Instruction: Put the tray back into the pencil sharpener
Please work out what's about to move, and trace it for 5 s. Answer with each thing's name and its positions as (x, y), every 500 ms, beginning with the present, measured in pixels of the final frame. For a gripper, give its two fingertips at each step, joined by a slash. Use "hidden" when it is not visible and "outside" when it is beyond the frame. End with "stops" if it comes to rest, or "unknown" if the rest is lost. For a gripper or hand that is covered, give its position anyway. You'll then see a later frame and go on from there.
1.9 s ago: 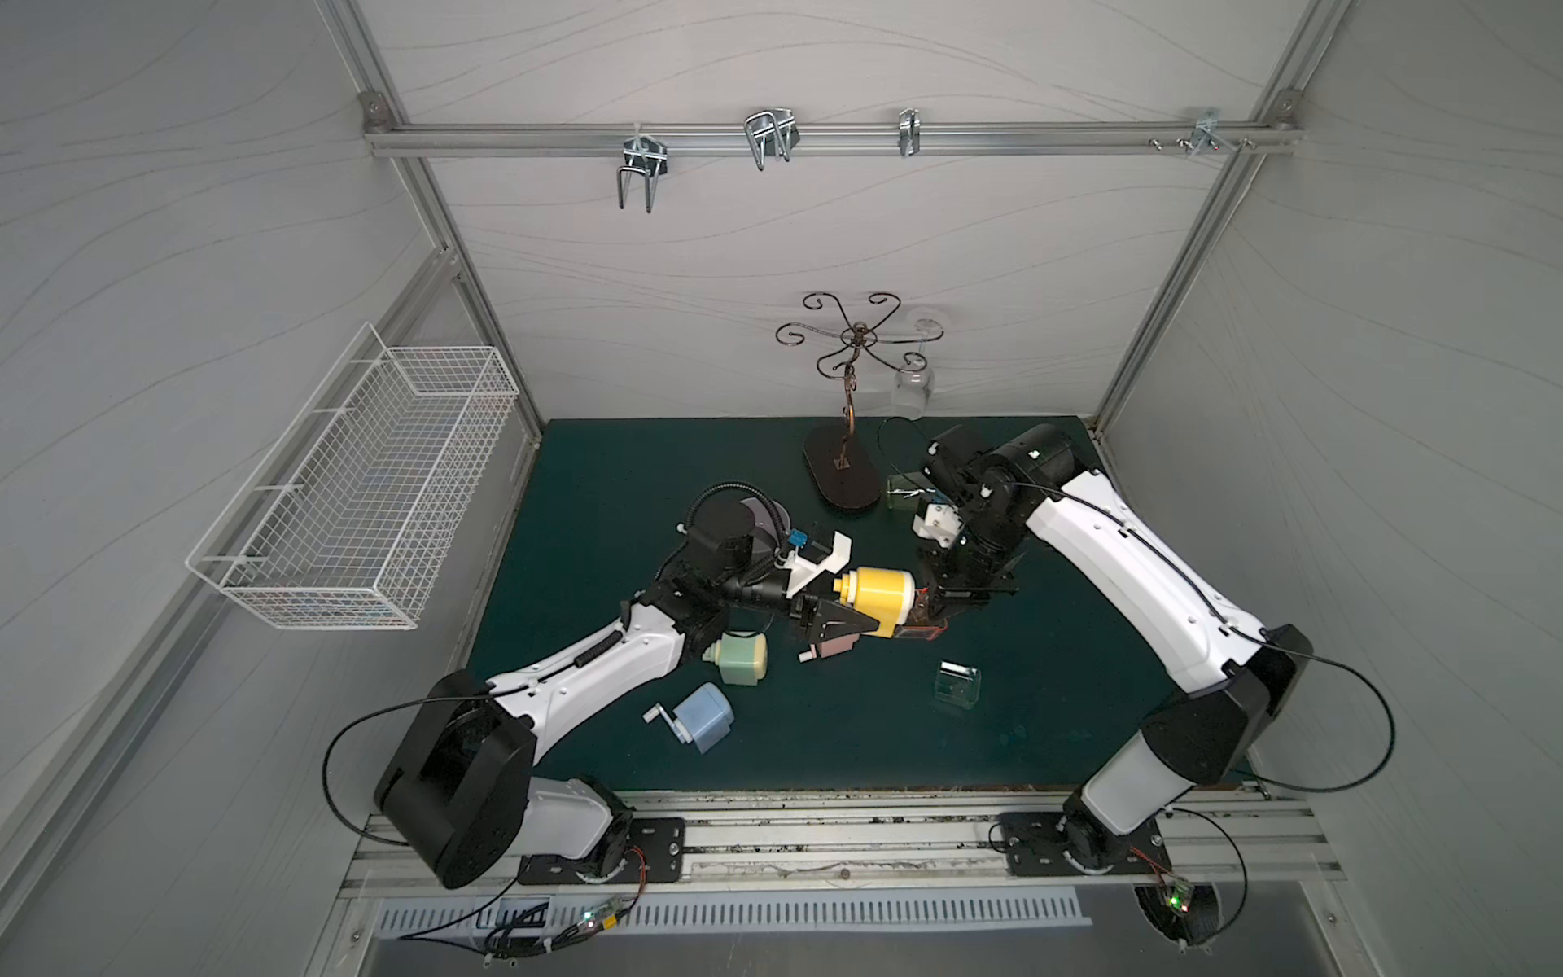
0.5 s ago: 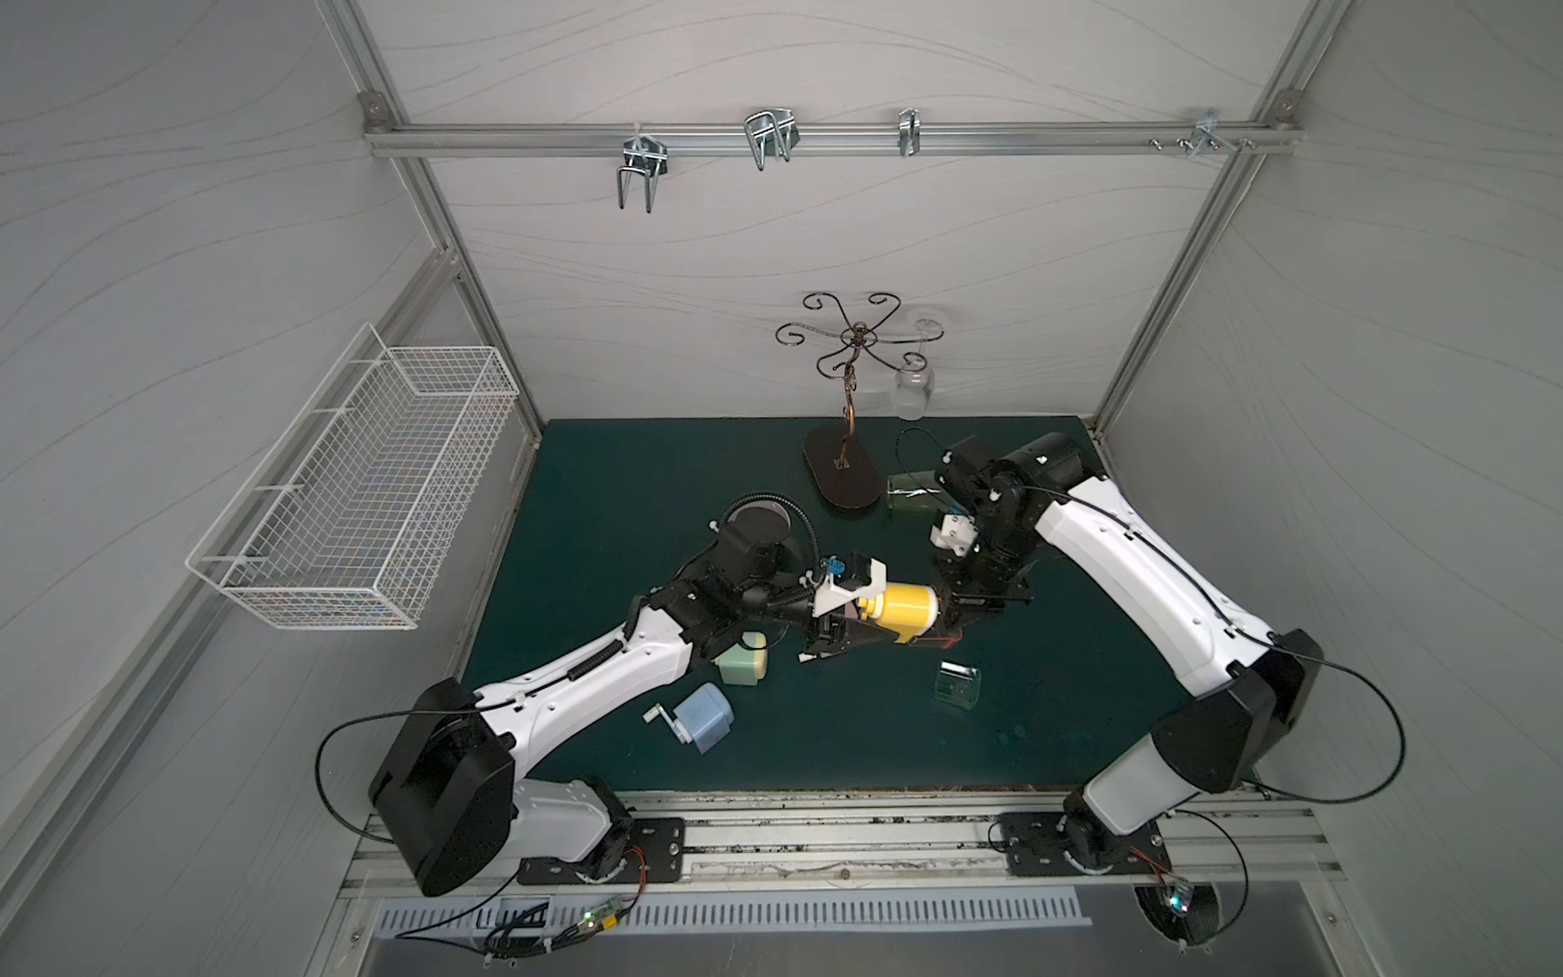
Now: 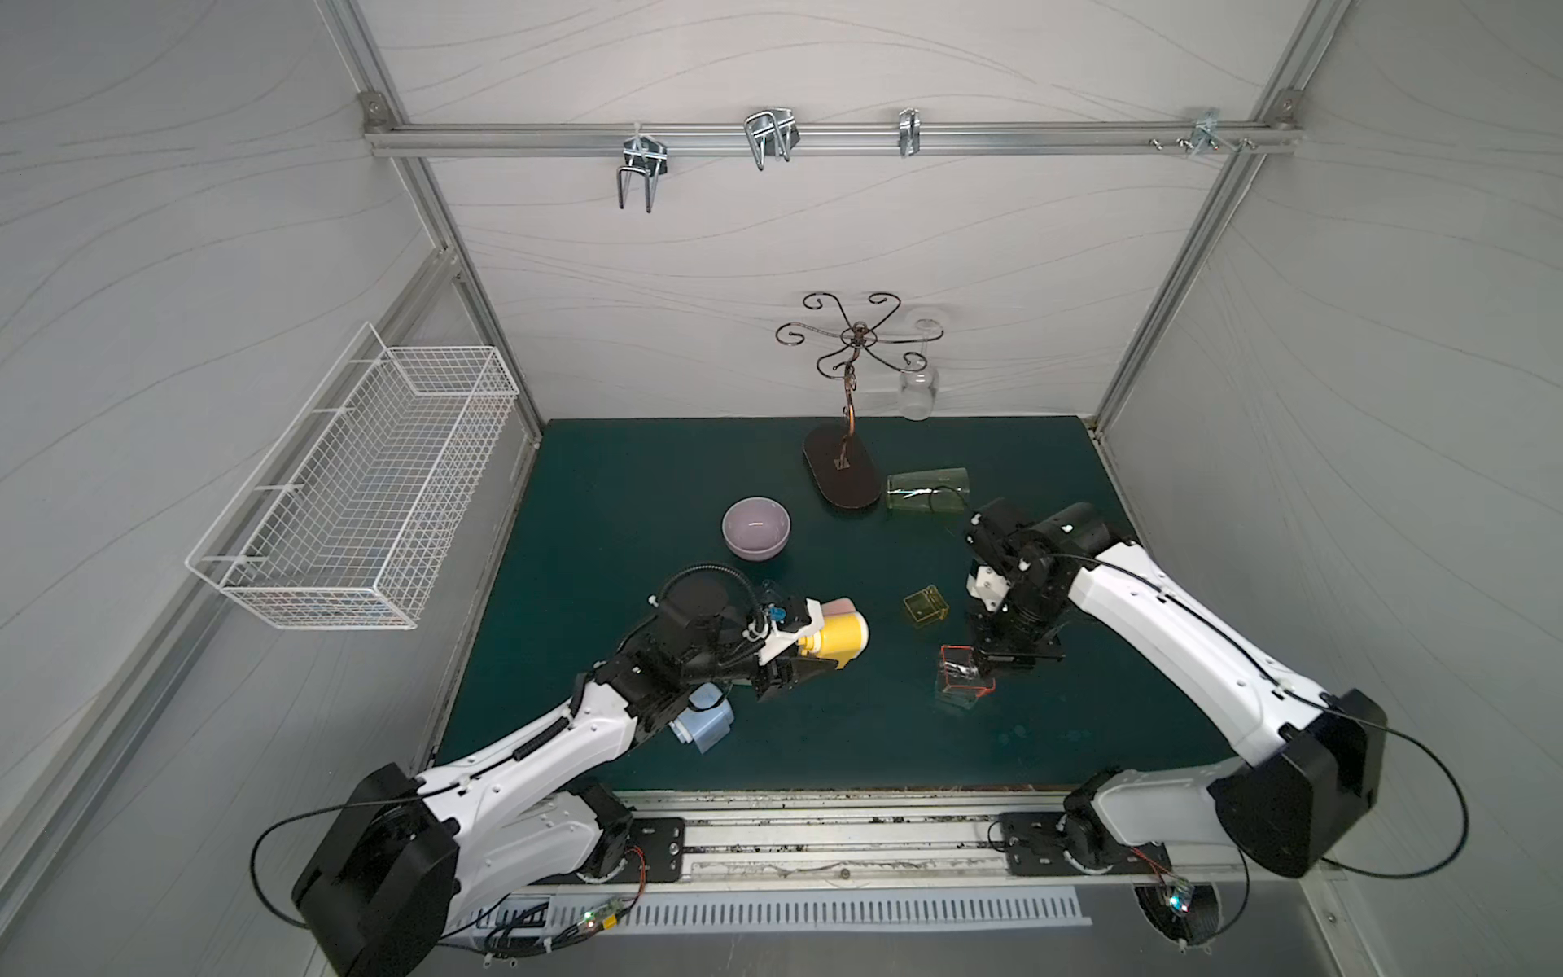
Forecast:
yellow pencil sharpener: (833, 637) (786, 630) (781, 633) (788, 637) (808, 645) (823, 655) (832, 664) (831, 693) (826, 727) stops
transparent red tray: (965, 674) (904, 677) (891, 694) (891, 694) (891, 694) (891, 694) (891, 694) (891, 694) hidden hidden hidden
left gripper: (835, 664)/(825, 628) (791, 657)/(774, 620) (786, 659)/(772, 623) (793, 663)/(778, 627) (813, 672)/(803, 636) (828, 683)/(820, 645) (836, 693)/(826, 650) (798, 671)/(779, 640) (736, 639)/(725, 617) (748, 645)/(749, 595) (811, 634)/(802, 599)
right gripper: (979, 674)/(977, 655) (906, 681)/(896, 664) (894, 696)/(884, 679) (896, 686)/(884, 669) (902, 666)/(892, 653) (874, 673)/(870, 650) (844, 686)/(844, 650) (842, 712)/(841, 676) (841, 743)/(836, 710) (855, 722)/(847, 687) (922, 664)/(906, 634)

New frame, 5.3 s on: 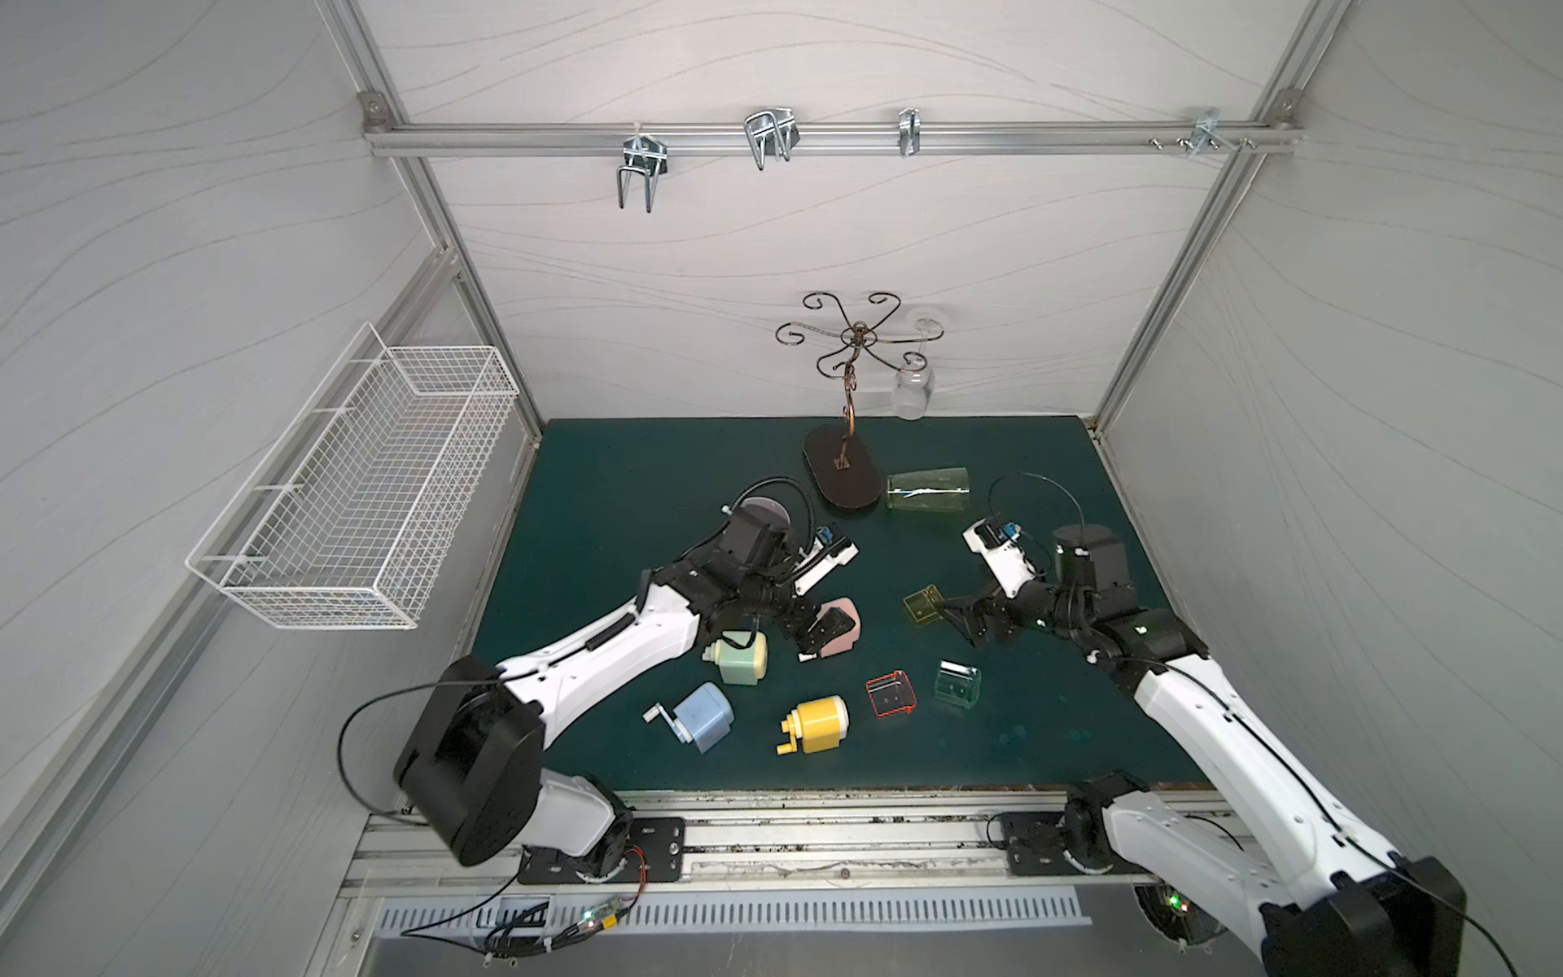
pink pencil sharpener: (833, 628) (833, 628) (833, 628) (835, 623) (826, 605) stops
right gripper: (957, 633)/(938, 606) (962, 639)/(942, 614) (967, 647)/(947, 622) (967, 647)/(945, 625) (953, 620)/(936, 605) (952, 625)/(940, 608) (932, 637)/(921, 614) (931, 642)/(923, 619) (919, 639)/(910, 617) (918, 630)/(908, 610) (947, 620)/(935, 605)

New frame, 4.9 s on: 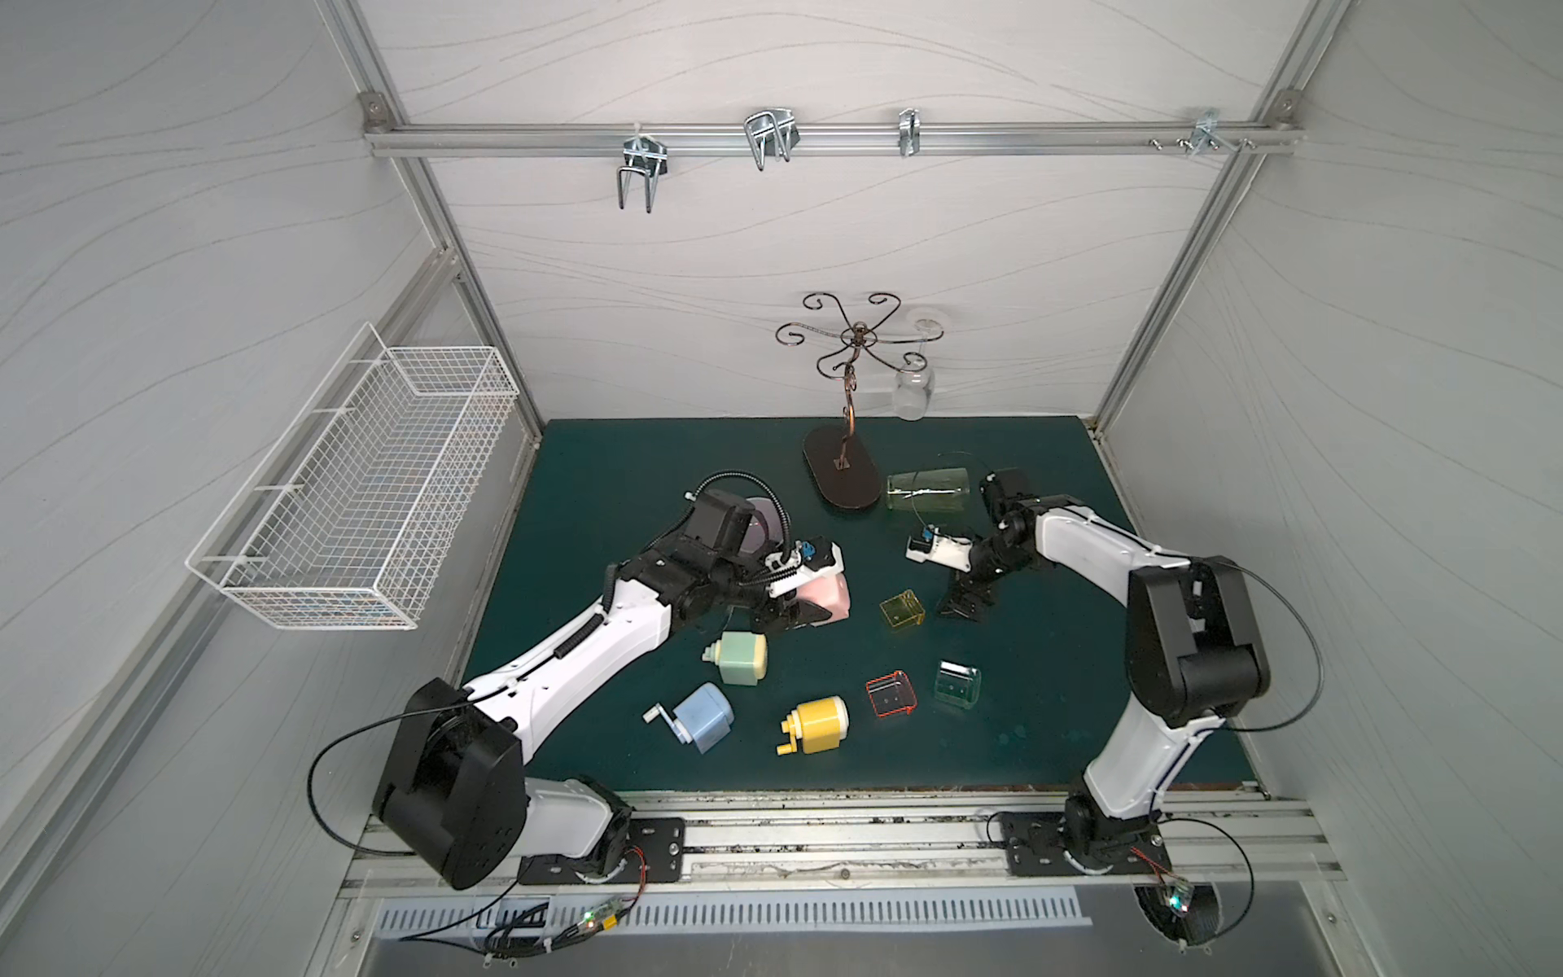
pink pencil sharpener: (818, 596) (817, 599) (816, 600) (816, 598) (804, 605) (795, 609) (794, 611) (794, 611) (811, 618) (832, 621) (847, 622)
transparent red tray: (891, 694) (891, 694) (891, 694) (891, 694) (891, 694) (891, 694) (891, 696) (896, 696) (906, 650) (900, 631) (897, 620)
left gripper: (828, 616)/(816, 581) (826, 619)/(814, 584) (825, 619)/(813, 586) (823, 616)/(813, 584) (802, 626)/(796, 591) (788, 633)/(786, 597) (786, 635)/(784, 598) (786, 635)/(784, 598) (813, 640)/(808, 603) (832, 641)/(828, 605) (846, 641)/(844, 605)
right gripper: (950, 618)/(938, 603) (924, 635)/(913, 616) (913, 648)/(904, 626) (926, 657)/(918, 635) (916, 700)/(903, 673) (900, 723)/(888, 695) (874, 718)/(874, 691) (887, 716)/(882, 689) (901, 667)/(899, 637) (901, 648)/(899, 619) (902, 637)/(900, 608)

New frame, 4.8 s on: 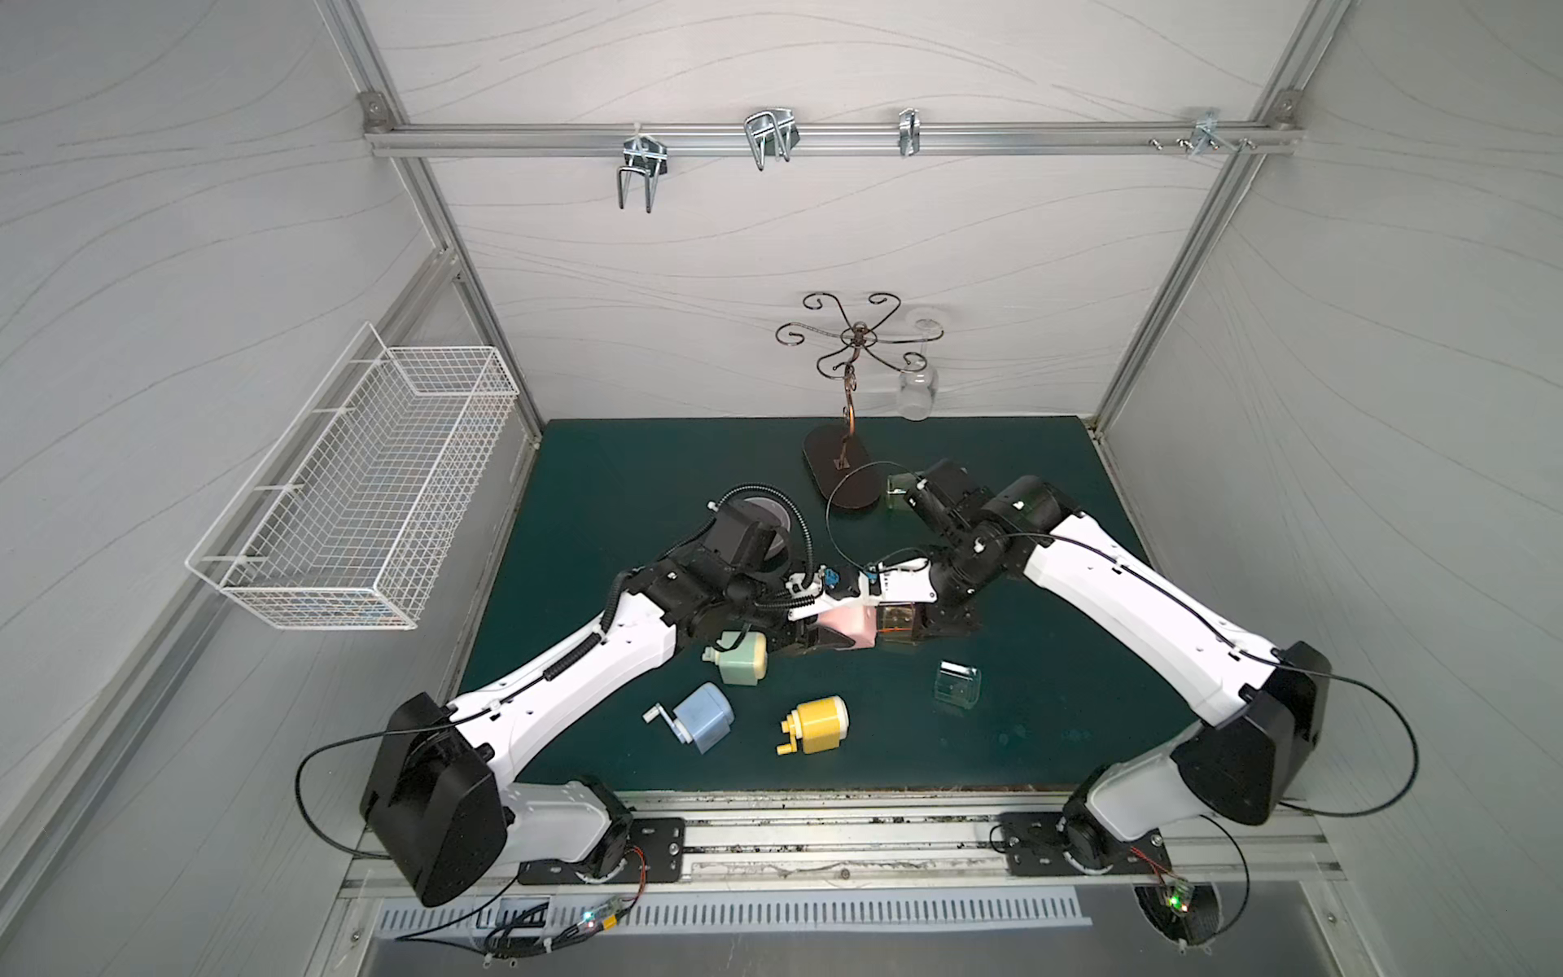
pink pencil sharpener: (845, 623) (850, 619) (852, 614) (850, 619) (839, 622) (828, 626) (821, 639) (818, 657) stops
transparent red tray: (896, 620) (900, 621) (903, 624) (901, 630) (902, 641) (903, 653) (897, 660) stops
left gripper: (843, 642)/(840, 606) (851, 638)/(848, 602) (857, 633)/(850, 599) (855, 636)/(850, 602) (843, 640)/(839, 606) (830, 643)/(828, 611) (825, 656)/(822, 624) (823, 674)/(821, 642) stops
right gripper: (901, 637)/(899, 608) (905, 639)/(903, 609) (910, 643)/(908, 612) (909, 647)/(907, 618) (911, 659)/(909, 629) (913, 672)/(912, 640) (905, 679)/(905, 648) (891, 684)/(891, 652) (909, 679)/(901, 648) (923, 656)/(912, 637) (908, 656)/(903, 639)

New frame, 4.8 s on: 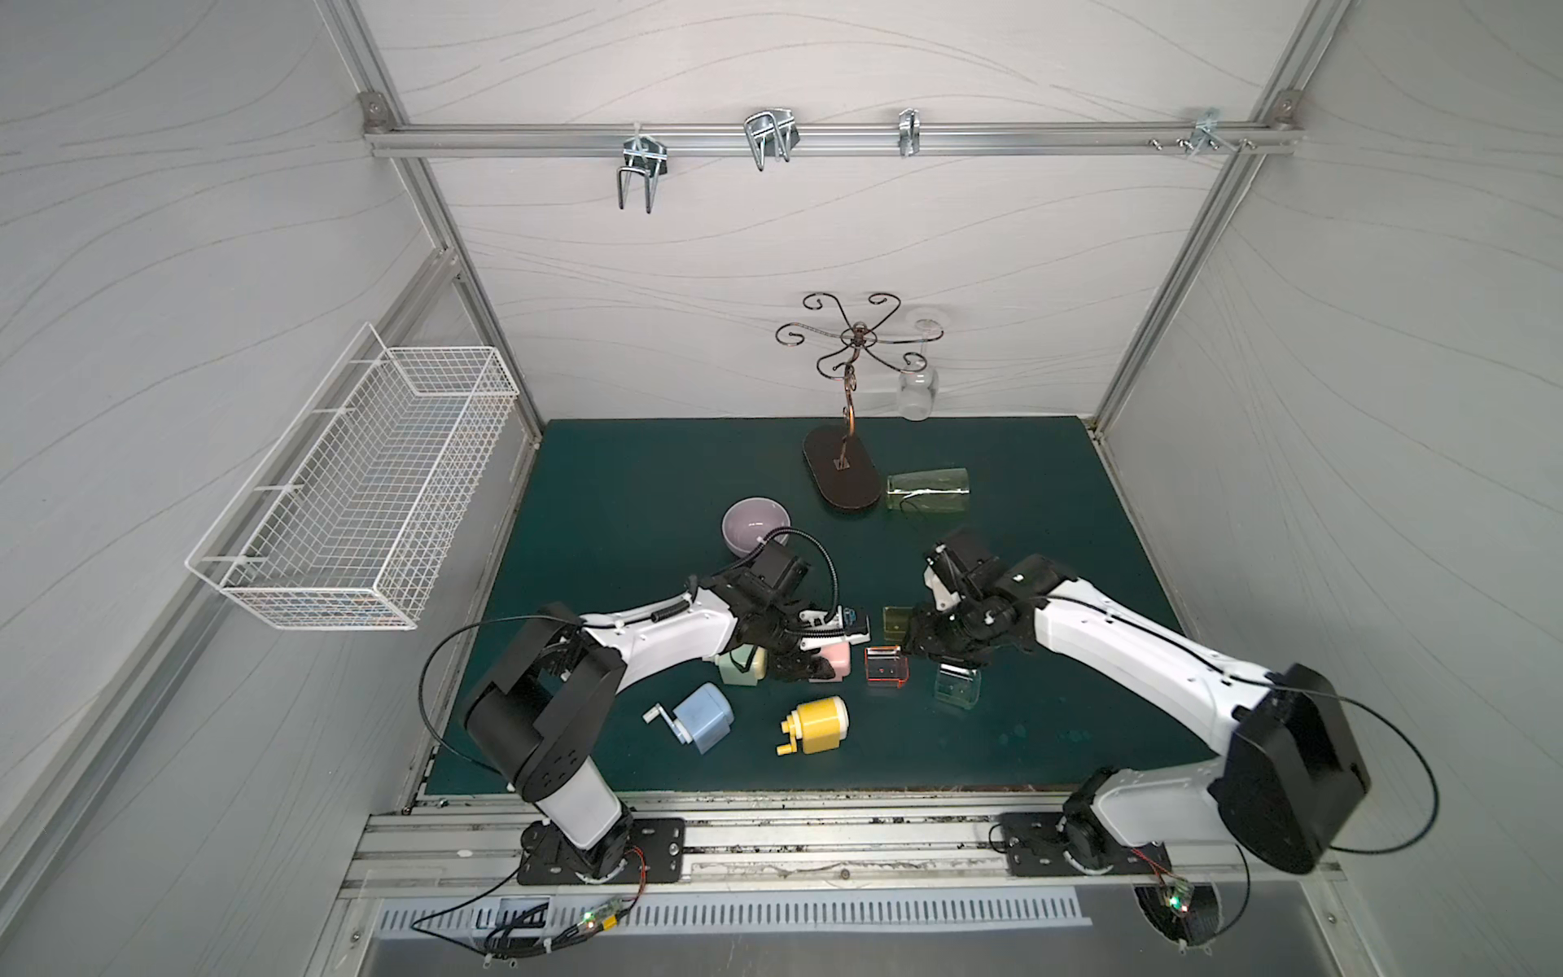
pink pencil sharpener: (825, 657) (828, 657) (833, 657) (838, 657) (843, 659) (847, 657) (853, 654) (855, 652) (858, 648) (861, 642) (855, 633)
left gripper: (830, 674)/(828, 642) (833, 674)/(831, 642) (838, 674)/(836, 642) (843, 674)/(840, 642) (847, 677)/(845, 642) (850, 674)/(847, 640) (855, 671)/(853, 637) (858, 669)/(855, 635) (861, 665)/(858, 631) (864, 659)/(858, 625) (860, 650)/(853, 617)

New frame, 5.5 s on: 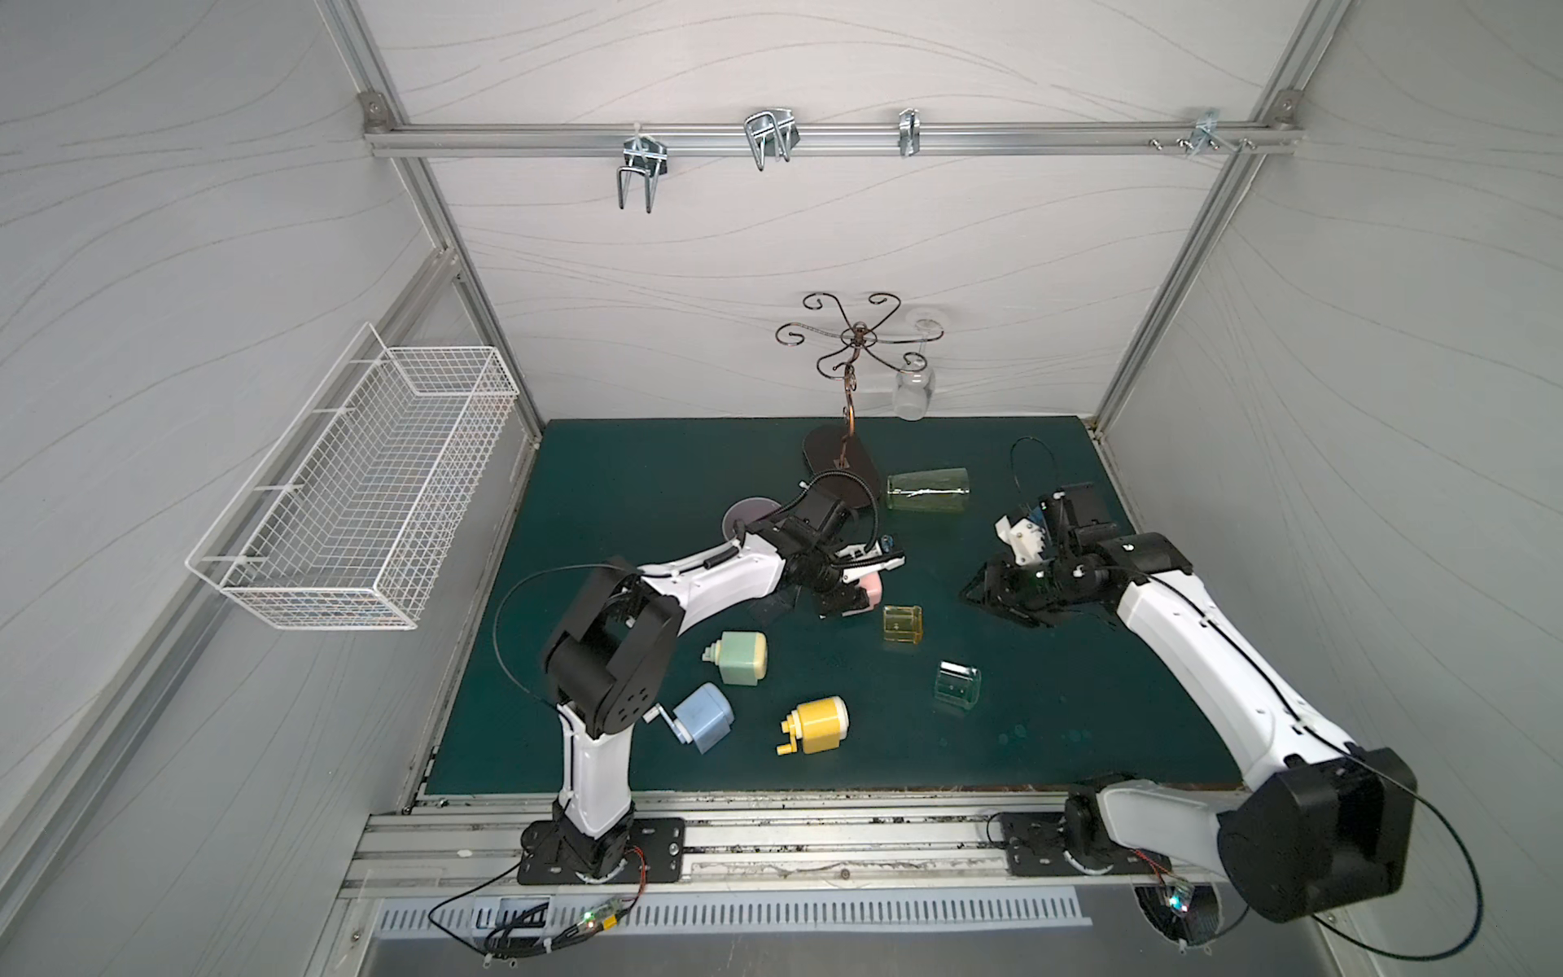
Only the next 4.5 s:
yellow pencil sharpener: (816, 725) (816, 725) (816, 725) (816, 725) (816, 725) (816, 725) (820, 712) (793, 634) (790, 598) (793, 592)
left gripper: (864, 603)/(855, 574) (860, 603)/(850, 569) (857, 598)/(845, 564) (821, 714)/(812, 681) (821, 752)/(817, 703) (823, 745)/(818, 708) (825, 727)/(820, 695) (794, 651)/(787, 619) (794, 615)/(783, 583) (798, 609)/(786, 577)
right gripper: (977, 606)/(962, 594) (987, 613)/(972, 601) (989, 613)/(974, 601) (992, 611)/(979, 596) (992, 611)/(979, 596) (992, 609)/(979, 596) (970, 587)/(956, 571) (957, 609)/(940, 594) (941, 633)/(928, 615) (922, 646)/(914, 621)

